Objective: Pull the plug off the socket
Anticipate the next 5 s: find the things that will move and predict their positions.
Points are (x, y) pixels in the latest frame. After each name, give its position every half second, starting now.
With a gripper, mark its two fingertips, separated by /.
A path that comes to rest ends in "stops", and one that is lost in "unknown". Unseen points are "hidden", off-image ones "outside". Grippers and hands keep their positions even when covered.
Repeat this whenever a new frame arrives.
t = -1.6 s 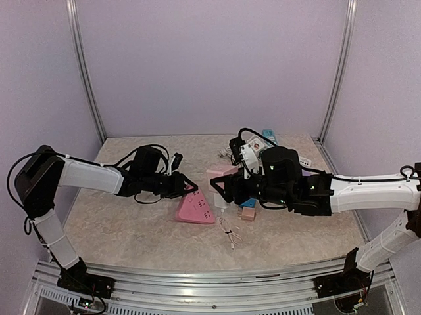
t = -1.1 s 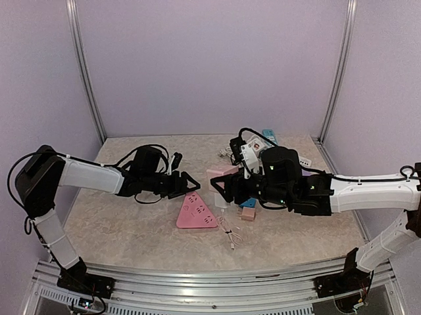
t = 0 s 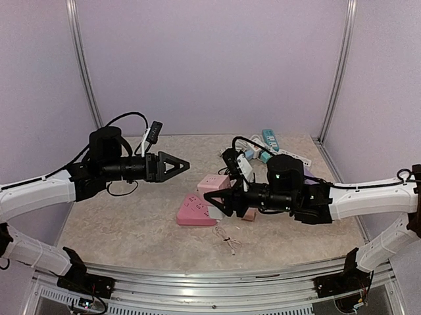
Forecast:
pink cube socket: (213, 188) (206, 188) (199, 189) (201, 189) (202, 188) (203, 187) (203, 187) (202, 190) (196, 198) (191, 199) (189, 193)
white charger with thin cable: (215, 212) (212, 211) (209, 209) hidden hidden hidden hidden hidden (200, 217) (198, 213) (201, 209)
robot's left gripper: (179, 166)/(189, 165) (190, 164)/(197, 167) (191, 171)/(199, 173) (197, 178)/(206, 179) (199, 178)/(210, 180) (198, 179)/(212, 182) (202, 180)/(213, 183) (201, 181)/(212, 183) (186, 196)/(197, 195) (183, 187)/(192, 184) (184, 185)/(191, 182)
robot's right gripper: (205, 197)/(216, 185) (189, 201)/(203, 185) (193, 198)/(208, 183) (194, 197)/(209, 181) (195, 196)/(210, 181) (196, 196)/(211, 181) (197, 196)/(212, 181) (197, 198)/(212, 183) (194, 211)/(214, 192) (200, 219)/(217, 202) (194, 212)/(204, 202)

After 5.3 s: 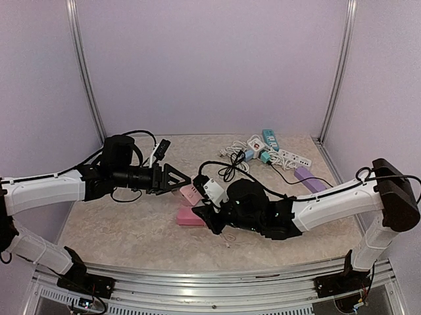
pink cube socket: (188, 194) (187, 195) (185, 196) (184, 195) (182, 195) (181, 197) (180, 197) (179, 197) (178, 196) (177, 193) (173, 184)
robot's left gripper: (183, 185)/(190, 181) (182, 186)/(189, 182) (182, 186)/(188, 183) (179, 183)/(185, 180) (178, 184)/(184, 180) (177, 187)/(183, 182) (176, 188)/(182, 183) (175, 182)/(180, 178) (174, 183)/(179, 179) (174, 185)/(179, 181) (169, 178)/(175, 175)
robot's right gripper: (193, 210)/(199, 204) (193, 212)/(198, 206) (192, 213)/(198, 206) (191, 209)/(197, 203) (190, 211)/(195, 204) (189, 214)/(195, 207) (188, 215)/(194, 208) (188, 209)/(194, 203) (187, 211)/(193, 204) (188, 219)/(193, 212) (188, 217)/(194, 210)

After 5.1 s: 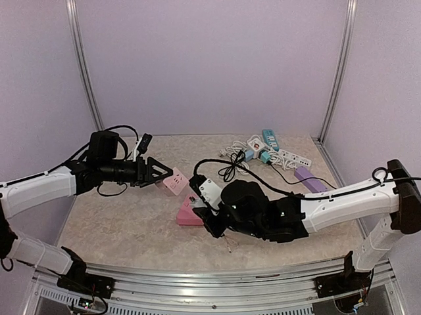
pink cube socket: (172, 182) (163, 186) (161, 190) (160, 193) (159, 196) (159, 198) (162, 203) (164, 207) stops
white charger with thin cable: (199, 207) (230, 196) (229, 211) (228, 216) stops
robot's left gripper: (165, 176)/(172, 172) (154, 181)/(162, 176) (153, 185)/(161, 181) (152, 187)/(161, 183) (152, 187)/(161, 183) (152, 192)/(164, 189) (155, 195)/(170, 195) (157, 199)/(172, 200) (155, 198)/(175, 200) (148, 177)/(171, 177) (120, 152)/(139, 149)
robot's right gripper: (195, 210)/(201, 203) (224, 197)/(231, 194) (224, 214)/(230, 212) (224, 215)/(231, 213) (222, 216)/(234, 213) (231, 186)/(246, 183) (242, 190)/(258, 186) (244, 188)/(260, 184) (245, 187)/(261, 184) (256, 177)/(274, 174) (278, 161)/(296, 159)

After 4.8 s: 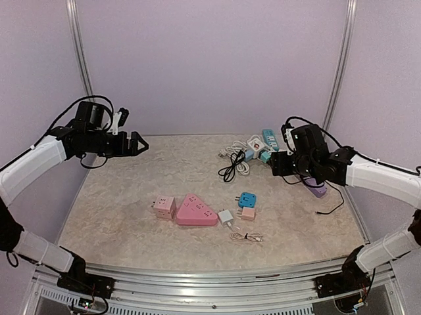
bright blue plug adapter: (247, 200) (247, 200) (247, 200) (247, 200) (247, 200) (247, 200) (244, 203) (237, 207) (232, 209) stops
white cube socket with cord: (257, 146) (257, 146) (257, 146) (257, 146) (257, 146) (257, 149) (247, 160) (240, 172) (238, 178) stops
light blue charger with black cable: (249, 155) (249, 155) (249, 155) (249, 155) (249, 155) (247, 156) (235, 165) (228, 176) (225, 182) stops
teal charger with black cable: (264, 157) (264, 157) (264, 157) (264, 157) (264, 157) (264, 160) (251, 173) (243, 186) (241, 192) stops
purple power strip: (310, 182) (310, 182) (310, 182) (310, 182) (310, 182) (313, 182) (309, 193) (305, 205) (304, 212) stops
robot's left gripper: (128, 149)/(148, 147) (113, 153)/(132, 150) stops
robot's right gripper: (270, 161)/(289, 159) (283, 160)/(299, 160) (281, 154)/(294, 153) (281, 162)/(289, 161) (284, 162)/(291, 161) (283, 166)/(285, 166) (273, 181)/(274, 181) (267, 201)/(269, 201) (258, 185)/(276, 183) (240, 166)/(260, 164) (229, 170)/(249, 168)

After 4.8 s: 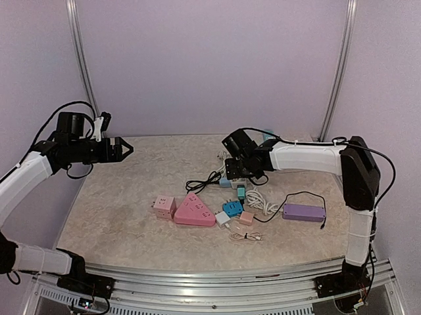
white cube socket with cord: (238, 178) (238, 178) (238, 178) (238, 178) (245, 169) (241, 170) (231, 174) (227, 174) (225, 175) stops
light blue charger with black cable: (225, 182) (225, 182) (225, 182) (225, 182) (230, 173) (225, 174) (216, 178) (212, 178) (210, 178) stops
teal charger with black cable: (241, 192) (241, 192) (241, 192) (241, 192) (248, 185) (245, 185) (237, 188) (233, 189) (231, 190) stops
purple power strip: (304, 212) (304, 212) (304, 212) (304, 212) (303, 212) (294, 209) (284, 208) (281, 208) stops
robot's left gripper: (113, 152)/(133, 150) (112, 151)/(132, 149) (112, 151)/(132, 149) (112, 151)/(132, 149) (116, 150)/(135, 149) (165, 128)/(180, 131) (191, 166)/(200, 166) (200, 178)/(206, 177) (202, 179)/(207, 179) (203, 181)/(208, 181) (205, 183)/(209, 183)
robot's right gripper: (231, 171)/(250, 169) (230, 173)/(250, 171) (229, 173)/(247, 172) (231, 174)/(246, 173) (238, 164)/(255, 163) (232, 159)/(248, 154) (216, 167)/(233, 159) (215, 165)/(233, 157) (210, 167)/(228, 158) stops

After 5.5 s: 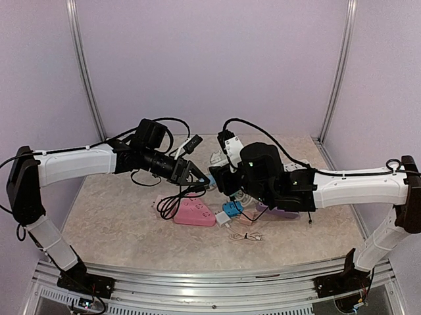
white cube socket with cord: (224, 177) (226, 177) (225, 178) (218, 177) (220, 176) (224, 174) (224, 175) (223, 176) (228, 174) (235, 173) (234, 174)
light blue charger with black cable: (209, 180) (210, 182) (210, 182) (203, 180) (204, 180) (206, 180) (205, 181) (202, 180) (196, 173) (189, 165) (191, 175)
teal charger with black cable: (231, 192) (230, 193) (231, 194) hidden (228, 191) (229, 191) (229, 190) (231, 190) (235, 188) (240, 189) (239, 190)
robot's left gripper: (205, 183)/(209, 183) (205, 185)/(210, 186) (205, 185)/(210, 186) (201, 181)/(205, 181) (201, 181)/(205, 182) (202, 183)/(206, 184) (202, 183)/(206, 184) (200, 184)/(204, 184) (186, 172)/(192, 172) (183, 163)/(191, 164) (185, 179)/(193, 181)
robot's right gripper: (210, 169)/(228, 160) (214, 169)/(230, 162) (213, 170)/(230, 162) (207, 167)/(225, 158) (208, 167)/(226, 159) (213, 166)/(231, 160) (214, 166)/(232, 159) (210, 169)/(228, 160) (219, 162)/(238, 156) stops

